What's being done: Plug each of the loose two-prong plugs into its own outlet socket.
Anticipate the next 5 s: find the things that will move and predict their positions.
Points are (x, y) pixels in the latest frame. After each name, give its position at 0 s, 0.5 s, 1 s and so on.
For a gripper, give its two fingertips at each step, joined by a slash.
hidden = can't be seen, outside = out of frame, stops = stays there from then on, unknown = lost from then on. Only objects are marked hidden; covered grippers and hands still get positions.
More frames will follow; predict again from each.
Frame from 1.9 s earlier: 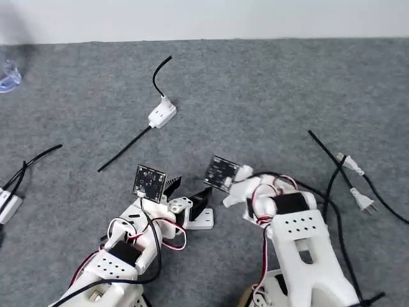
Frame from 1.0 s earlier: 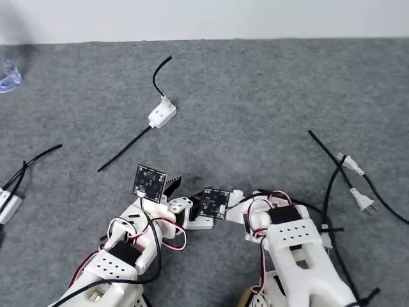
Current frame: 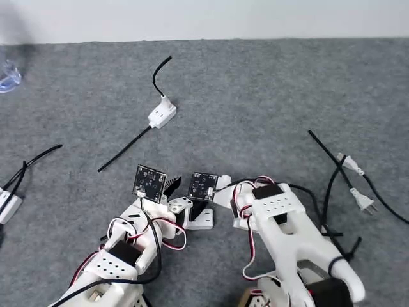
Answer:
left gripper: (181, 177)/(212, 187) (181, 177)/(212, 187) (183, 178)/(213, 189) (187, 180)/(216, 193) (191, 181)/(219, 196) (191, 182)/(219, 196) (191, 182)/(219, 196) (190, 181)/(218, 195) (155, 171)/(187, 173) (85, 173)/(116, 162) (89, 173)/(120, 162)
right gripper: (251, 226)/(255, 210) (252, 226)/(256, 209) (250, 225)/(255, 208) (244, 224)/(250, 208) (241, 225)/(247, 208) (245, 228)/(252, 212) (246, 228)/(252, 212) (243, 226)/(249, 210) (240, 224)/(247, 209) (220, 205)/(224, 189) (213, 214)/(212, 198)

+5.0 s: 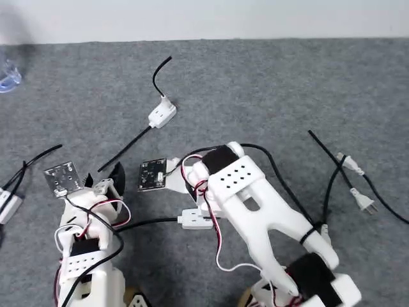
white two-prong plug with black cord: hidden hidden hidden (255, 199) (254, 211) (253, 215) (252, 216) hidden (252, 212) hidden hidden
left gripper: (89, 173)/(120, 162) (89, 173)/(120, 162) (89, 173)/(120, 162) (89, 173)/(120, 162) (89, 173)/(120, 162) (89, 173)/(120, 162) (89, 173)/(120, 162) (89, 173)/(120, 162) (89, 173)/(120, 162) (128, 178)/(158, 175) (167, 182)/(196, 188)
right gripper: (213, 214)/(212, 198) (213, 218)/(212, 201) (219, 219)/(216, 202) (257, 208)/(260, 191) (257, 220)/(260, 203) (256, 224)/(258, 207) (254, 226)/(256, 210) (254, 227)/(256, 210) (254, 221)/(256, 204) (251, 220)/(254, 204) (247, 220)/(252, 203)

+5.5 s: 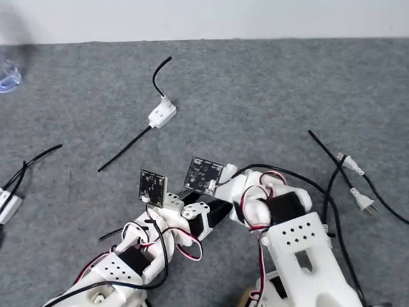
left gripper: (206, 187)/(235, 201) (201, 181)/(230, 196) (201, 180)/(231, 195) (199, 178)/(229, 193) (191, 173)/(221, 184) (173, 165)/(205, 168) (169, 168)/(201, 169) (168, 169)/(200, 170) (167, 173)/(199, 174) (166, 179)/(198, 180) (166, 183)/(197, 184)
right gripper: (243, 219)/(249, 203) (251, 221)/(258, 205) (252, 223)/(259, 207) (249, 221)/(256, 205) (249, 220)/(257, 204) (251, 220)/(259, 204) (266, 221)/(274, 205) (271, 218)/(279, 202) (267, 218)/(275, 202) (258, 219)/(265, 203) (253, 215)/(258, 199)

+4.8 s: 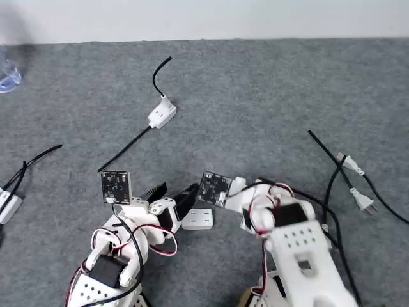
left gripper: (166, 182)/(197, 184) (166, 183)/(197, 184) (166, 183)/(197, 184) (168, 183)/(200, 184) (180, 189)/(211, 196) (193, 197)/(221, 210) (188, 195)/(218, 207) (187, 194)/(217, 205) (188, 195)/(219, 206) (190, 195)/(220, 206) (182, 191)/(214, 199)
right gripper: (253, 220)/(259, 203) (252, 207)/(257, 191) (252, 206)/(257, 190) (245, 207)/(251, 191) (234, 212)/(238, 195) (230, 216)/(234, 200) (230, 221)/(234, 205) (231, 220)/(236, 204) (232, 216)/(238, 200) (233, 211)/(241, 195) (229, 215)/(237, 199)

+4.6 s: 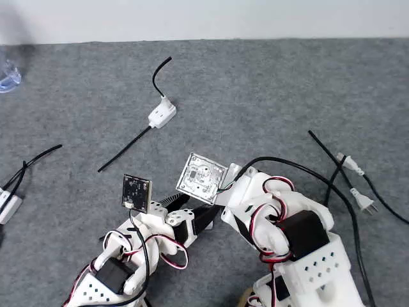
left gripper: (190, 195)/(220, 206) (181, 190)/(212, 197) (171, 185)/(203, 187) (169, 183)/(201, 184) (168, 182)/(200, 183) (167, 180)/(199, 182) (162, 174)/(194, 175) (153, 181)/(185, 179) (145, 188)/(175, 184) (139, 192)/(169, 186) (139, 192)/(169, 186)
right gripper: (233, 210)/(242, 194) (228, 216)/(235, 200) (224, 221)/(229, 205) (221, 217)/(227, 201) (220, 216)/(227, 200) (221, 211)/(229, 195) (221, 216)/(228, 200) (217, 216)/(220, 200) (214, 216)/(213, 200) (212, 216)/(208, 200) (213, 219)/(208, 203)

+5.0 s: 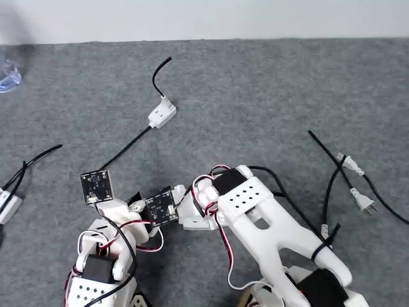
white outlet socket with black cord: (196, 219) (196, 218) (194, 216) (195, 216) (195, 216) (195, 216) (195, 217) (195, 218) hidden hidden (126, 118)
left gripper: (139, 192)/(169, 186) (139, 192)/(169, 186) (139, 192)/(169, 186) (139, 192)/(166, 194) (116, 182)/(147, 172) (139, 189)/(162, 200) (170, 199)/(185, 228) (190, 200)/(194, 227) (187, 191)/(196, 212) (139, 136)/(150, 152) (120, 112)/(132, 127)
right gripper: (213, 219)/(208, 203) (213, 221)/(210, 205) (210, 220)/(208, 202) (210, 211)/(219, 161) (271, 168)/(313, 148) (288, 162)/(332, 154) (298, 159)/(344, 157) (297, 159)/(343, 157) (294, 162)/(342, 158) (293, 162)/(342, 158) (284, 167)/(335, 155)

